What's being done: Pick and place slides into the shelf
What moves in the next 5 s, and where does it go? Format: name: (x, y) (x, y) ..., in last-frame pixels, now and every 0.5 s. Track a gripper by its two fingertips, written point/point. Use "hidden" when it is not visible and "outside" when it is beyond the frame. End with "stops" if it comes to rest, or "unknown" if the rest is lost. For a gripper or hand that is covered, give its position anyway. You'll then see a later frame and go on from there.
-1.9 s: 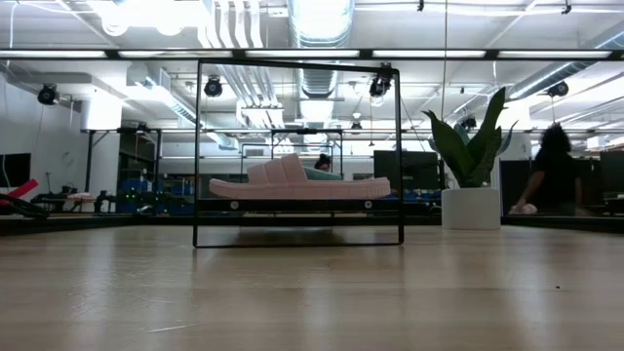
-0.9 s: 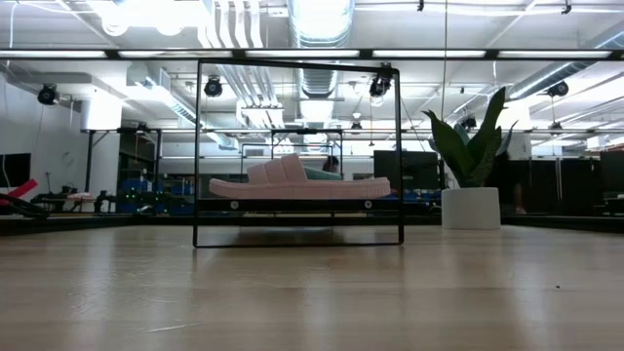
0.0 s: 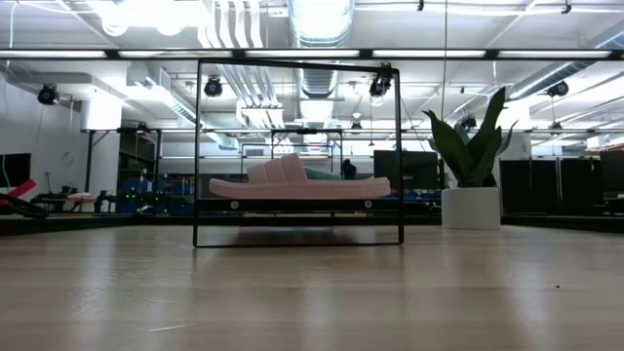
pink slide sandal: hidden (341, 2) (326, 72) (316, 90) (307, 110) (303, 138) (302, 153) (292, 165) (283, 175) stops
robot's left gripper: outside outside outside outside outside outside outside outside outside outside (227, 3)/(227, 3)
robot's right gripper: outside outside (297, 33)/(297, 32) (298, 48)/(298, 47) (281, 79)/(281, 79) (274, 112)/(274, 111) (291, 129)/(272, 111) (286, 123)/(262, 101) (291, 146)/(269, 126) (300, 38)/(294, 26) outside

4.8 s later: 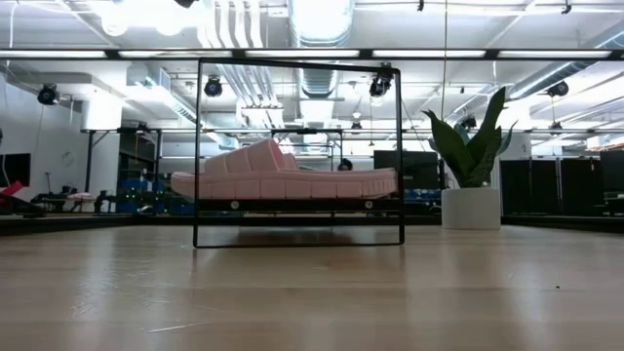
robot's left gripper: outside (189, 41)/(189, 41) (149, 74)/(149, 74) (152, 80)/(152, 80) (143, 71)/(143, 71) (142, 91)/(142, 91) (143, 96)/(143, 96) stops
robot's right gripper: outside (399, 1)/(398, 2) (427, 48)/(425, 50) (474, 75)/(474, 75) (480, 100)/(480, 100) (479, 105)/(479, 105) stops

